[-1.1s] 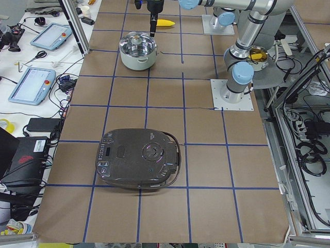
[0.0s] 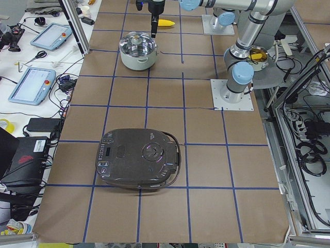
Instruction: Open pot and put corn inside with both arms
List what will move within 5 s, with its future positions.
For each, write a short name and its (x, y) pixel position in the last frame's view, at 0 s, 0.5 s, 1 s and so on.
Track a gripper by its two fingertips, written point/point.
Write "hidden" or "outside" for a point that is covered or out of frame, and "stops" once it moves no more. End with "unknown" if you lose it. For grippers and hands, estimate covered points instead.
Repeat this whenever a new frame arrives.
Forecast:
glass pot lid: (137, 43) (137, 43) (137, 43) (137, 43) (137, 43) (137, 43) (137, 43) (138, 42) (136, 46) (132, 53) (128, 60)
left gripper: (153, 38)/(154, 35) (149, 38)/(150, 35) (146, 38)/(146, 35) (142, 39)/(143, 35) (136, 40)/(136, 37) (130, 42)/(130, 38) (132, 42)/(132, 38) (135, 42)/(135, 38) (134, 45)/(134, 41) (131, 51)/(130, 48) (127, 58)/(126, 55)

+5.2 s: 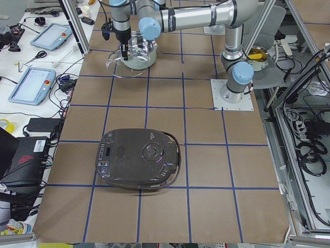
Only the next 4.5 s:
glass pot lid: (127, 63) (130, 79) (133, 96) (135, 105) (137, 106) stops
yellow corn cob: hidden hidden hidden (143, 5) hidden hidden (139, 50) stops
left gripper: (126, 60)/(125, 57) (129, 77)/(128, 73) (132, 94)/(131, 90) (133, 99)/(133, 95) (131, 93)/(131, 89) (130, 87)/(130, 83) (136, 63)/(136, 59) (148, 48)/(148, 45) (153, 42)/(153, 38) (154, 37)/(154, 34)
right gripper: (161, 25)/(161, 21) (153, 18)/(153, 14) (145, 11)/(145, 7) (140, 15)/(140, 11) (139, 31)/(139, 27) (138, 47)/(138, 43) (137, 35)/(137, 31) outside outside outside

